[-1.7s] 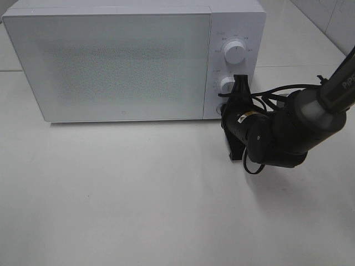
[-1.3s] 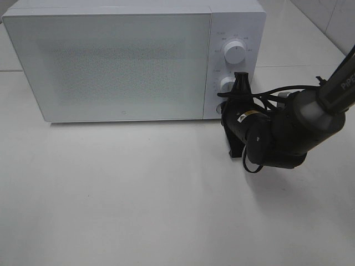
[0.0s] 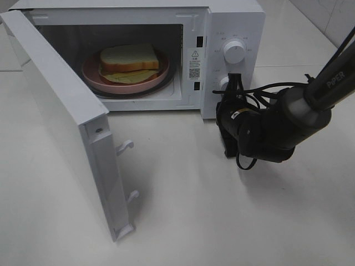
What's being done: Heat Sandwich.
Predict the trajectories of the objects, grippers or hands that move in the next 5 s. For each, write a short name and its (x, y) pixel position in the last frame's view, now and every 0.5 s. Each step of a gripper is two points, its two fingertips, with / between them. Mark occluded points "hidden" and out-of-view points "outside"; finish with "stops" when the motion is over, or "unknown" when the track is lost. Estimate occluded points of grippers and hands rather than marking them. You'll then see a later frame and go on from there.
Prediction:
white microwave door: (65, 117) (62, 120) (59, 122) stops
right gripper: (223, 104)/(223, 109) (224, 104)/(224, 108) (224, 105)/(224, 110) (224, 115)/(223, 119) (220, 130)/(217, 135) (222, 142)/(221, 152) (239, 162)/(245, 170) (257, 163)/(265, 169) (269, 166)/(272, 171) (260, 167)/(264, 171) (230, 147)/(234, 151)

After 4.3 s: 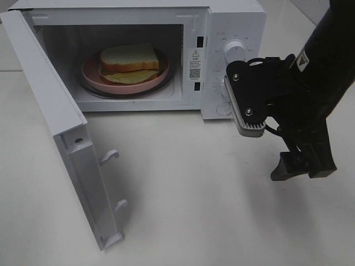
pink plate with sandwich: (126, 69) (126, 69) (126, 69) (126, 69) (126, 69) (126, 69) (127, 69) (129, 69) (130, 70) (131, 73) (131, 75)
right gripper: (272, 175)/(276, 180) (242, 155)/(246, 159) (212, 134)/(216, 138) (181, 118)/(186, 121) (157, 106)/(161, 111) (147, 99)/(149, 107) (147, 92)/(147, 101) (146, 85)/(146, 94) (147, 81)/(147, 91) (150, 82)/(150, 92) (153, 84)/(153, 94)

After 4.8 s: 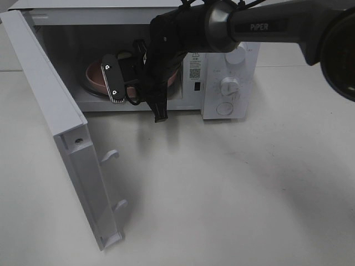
pink plate with sandwich: (132, 74) (129, 76) (130, 81) (145, 91) (175, 102) (203, 111) (238, 127) (273, 125) (308, 120) (341, 117) hidden
right gripper: (153, 83)/(153, 93) (154, 86)/(154, 96) (161, 92)/(160, 102) (182, 104)/(180, 116) (213, 119)/(210, 131) (237, 141)/(241, 151) (272, 163)/(280, 175) (312, 157)/(314, 170) (340, 148)/(339, 161) (351, 147)/(350, 160) outside

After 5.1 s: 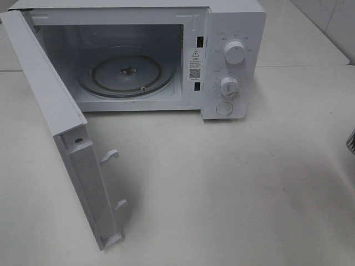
right gripper: outside (354, 163)/(354, 176) (354, 163)/(354, 177) (354, 167)/(353, 180) (354, 180)/(344, 194) (351, 184)/(337, 198) (349, 182)/(331, 195) (339, 176)/(322, 188) (328, 167)/(316, 177) (331, 161)/(318, 170) outside

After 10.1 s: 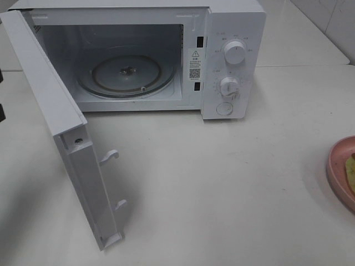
white microwave door: (59, 122) (70, 116) (90, 106) (108, 88) (114, 75) (115, 71) (115, 69) stops
left gripper: (0, 71)/(2, 80) (40, 87)/(42, 96) (58, 72)/(60, 81) (104, 60)/(108, 68) (139, 49)/(143, 55) (153, 46)/(158, 50) (164, 44)/(168, 48) (170, 43)/(174, 47) (167, 46)/(172, 50) (163, 62)/(169, 66) (162, 91)/(171, 96)

